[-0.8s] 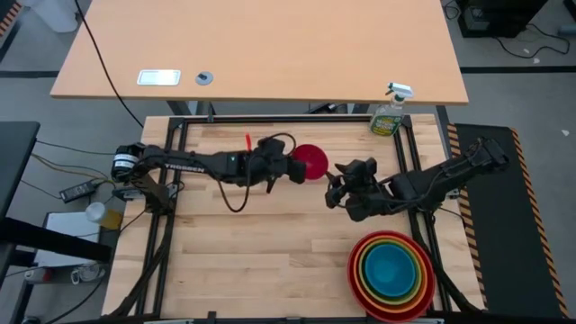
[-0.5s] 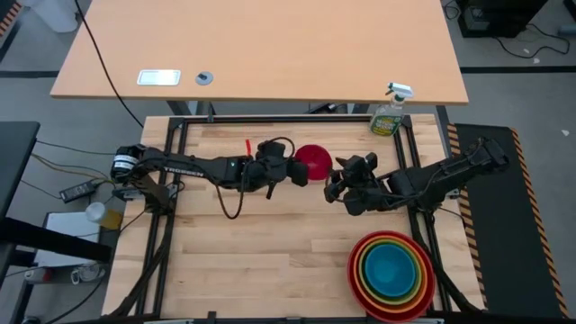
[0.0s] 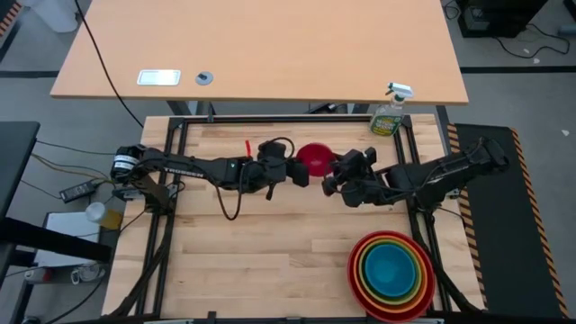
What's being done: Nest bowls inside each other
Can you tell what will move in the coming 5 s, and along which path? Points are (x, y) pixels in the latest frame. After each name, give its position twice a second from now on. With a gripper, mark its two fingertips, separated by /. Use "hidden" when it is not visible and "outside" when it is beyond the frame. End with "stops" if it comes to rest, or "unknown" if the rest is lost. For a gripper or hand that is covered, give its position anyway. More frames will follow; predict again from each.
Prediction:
small pink bowl: (316, 160) (317, 170) (346, 215) (381, 260) (390, 273) stops
robot's left gripper: (301, 158)/(302, 159) (302, 156)/(310, 159) (304, 166)/(312, 176) (290, 174)/(297, 184) (290, 176)/(296, 186) (286, 176)/(292, 186) (252, 179)/(256, 186) (221, 156)/(223, 158) (220, 163)/(220, 163) (226, 172)/(226, 172) (226, 171)/(226, 171)
robot's right gripper: (330, 159)/(333, 156) (330, 159)/(330, 158) (343, 191)/(343, 190) (386, 254)/(386, 253) (391, 258)/(391, 257) (393, 262)/(397, 253) (371, 231)/(374, 225) (378, 179)/(379, 177) (389, 163)/(389, 161) (383, 170)/(384, 168) (370, 183)/(372, 181)

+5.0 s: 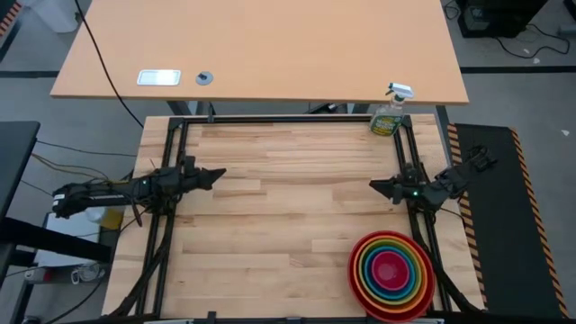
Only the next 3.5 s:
robot's right gripper: (370, 183)/(372, 181) (368, 186)/(369, 183) (367, 188)/(369, 181) (367, 198)/(367, 190) stops

